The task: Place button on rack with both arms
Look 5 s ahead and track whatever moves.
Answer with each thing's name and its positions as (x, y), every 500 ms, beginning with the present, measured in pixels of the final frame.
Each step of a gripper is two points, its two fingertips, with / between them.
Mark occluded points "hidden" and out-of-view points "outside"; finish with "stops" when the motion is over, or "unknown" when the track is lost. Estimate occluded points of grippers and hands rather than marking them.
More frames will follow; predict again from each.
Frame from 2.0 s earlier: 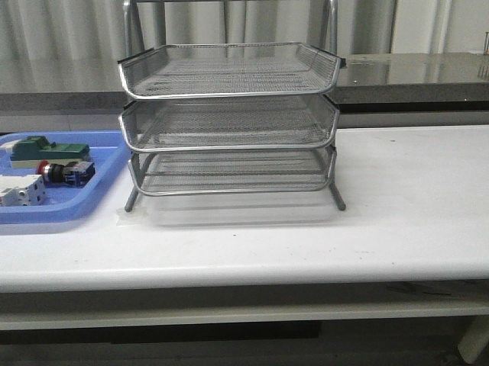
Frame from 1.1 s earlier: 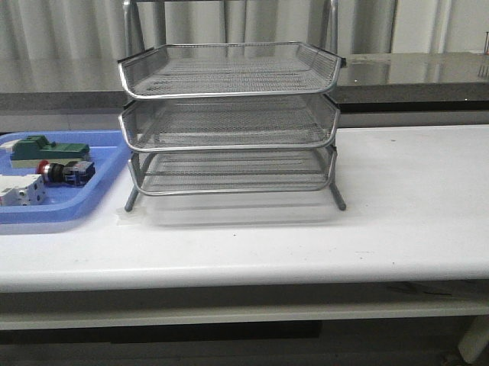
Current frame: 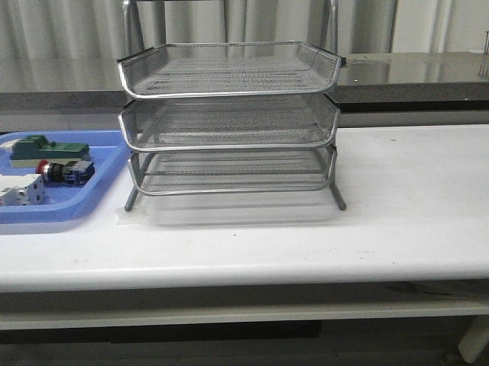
silver wire mesh tray: (229, 122) (229, 122) (229, 122) (229, 122) (229, 122) (229, 122) (229, 122) (227, 127) (228, 144) (228, 158) (227, 162)
robot's right gripper: outside (420, 98)/(459, 120) (346, 127)/(384, 151) (315, 114)/(348, 136) (309, 130)/(339, 151) (307, 130)/(328, 144) (308, 139)/(320, 148) (312, 141)/(324, 150) (354, 178)/(363, 184) (377, 198)/(388, 205) (367, 167)/(419, 196)

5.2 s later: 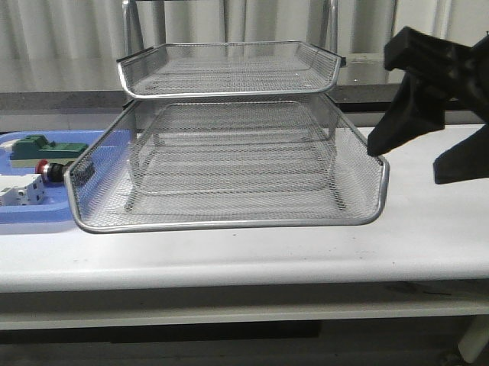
robot's left gripper: outside outside outside outside outside outside outside outside outside outside (7, 31)/(44, 50)
robot's right gripper: (378, 147)/(432, 175) outside outside outside outside stops

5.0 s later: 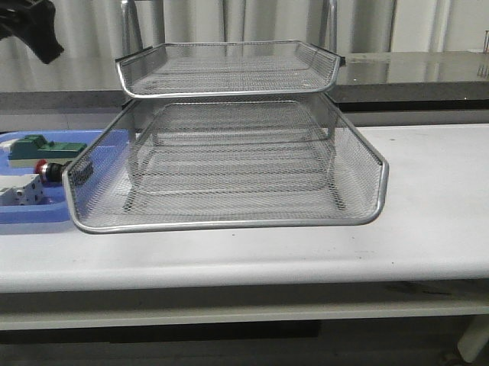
red-capped push button: (66, 172) (66, 172) (66, 172) (66, 172) (65, 172) (63, 144) (62, 76) hidden hidden (177, 61) (184, 96)
robot's left gripper: (7, 31)/(44, 50) (38, 100)/(62, 120) (52, 145)/(70, 164) (59, 166)/(75, 186) (59, 173)/(76, 192) (64, 174)/(72, 183) (57, 74)/(69, 81) outside outside (196, 75)/(210, 84) (215, 151)/(230, 161)

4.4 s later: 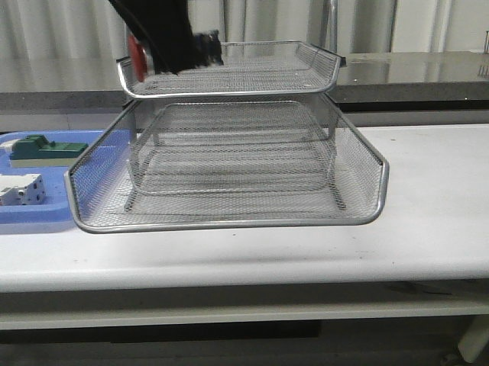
red-capped push button: (176, 53) (183, 89) (190, 125) (194, 147) stops
robot's left gripper: (180, 54)/(194, 62) (212, 149)/(226, 160) (208, 147)/(240, 168) (194, 47)/(231, 59) outside outside outside outside outside outside outside

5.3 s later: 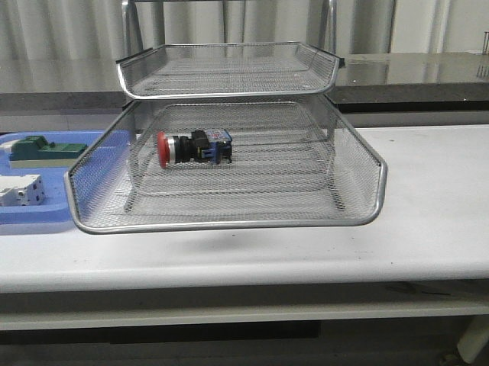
red-capped push button: (195, 147) (195, 147) (195, 147) (195, 147) (195, 147) (195, 147) (195, 145) (195, 143) (201, 122) (204, 109) (204, 109)
silver wire mesh tray: (227, 162) (227, 162) (227, 162) (227, 162) (227, 162) (227, 162) (227, 158) (228, 154) (229, 134) (229, 120) (229, 120)
robot's right gripper: outside outside outside outside outside (450, 144)/(450, 144) (291, 297)/(291, 297) (247, 299)/(247, 299) (251, 217)/(251, 217) (276, 187)/(276, 187) (301, 146)/(301, 146)

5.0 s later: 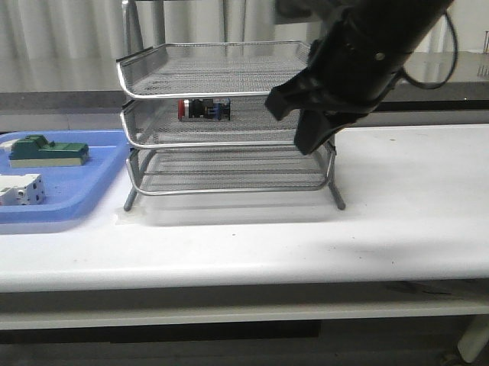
robot's right gripper: (301, 146)/(301, 146) (470, 74)/(470, 74) outside outside outside outside outside outside stops

